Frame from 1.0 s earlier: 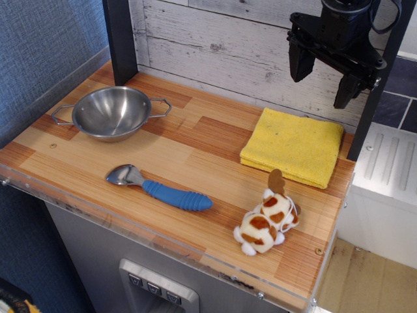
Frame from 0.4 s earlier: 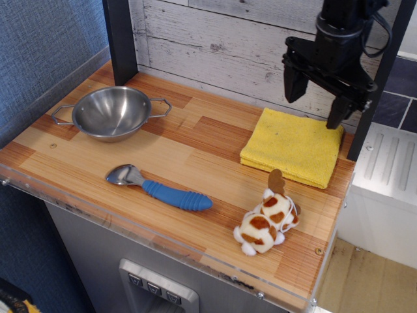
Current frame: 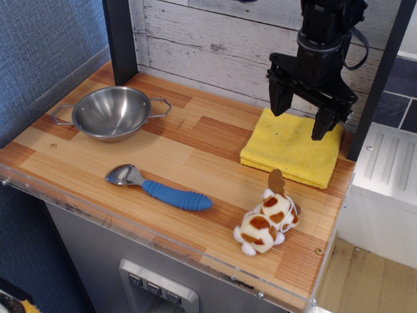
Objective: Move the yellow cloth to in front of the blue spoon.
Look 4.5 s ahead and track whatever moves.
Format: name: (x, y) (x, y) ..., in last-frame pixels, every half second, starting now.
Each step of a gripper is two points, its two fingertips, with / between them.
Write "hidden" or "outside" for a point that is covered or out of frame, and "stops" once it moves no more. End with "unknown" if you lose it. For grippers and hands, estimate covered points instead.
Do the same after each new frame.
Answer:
yellow cloth: (293, 147) (293, 147) (293, 147) (293, 147) (282, 149) (250, 154) (215, 155) (201, 155) stops
black robot gripper: (278, 115)/(317, 139) (268, 133)/(306, 155) (268, 140)/(305, 161) (268, 145)/(305, 165) (257, 149)/(295, 168) (226, 154)/(264, 172) (191, 154)/(230, 170) (177, 154)/(218, 168) (182, 145)/(223, 159) (194, 101)/(240, 117)

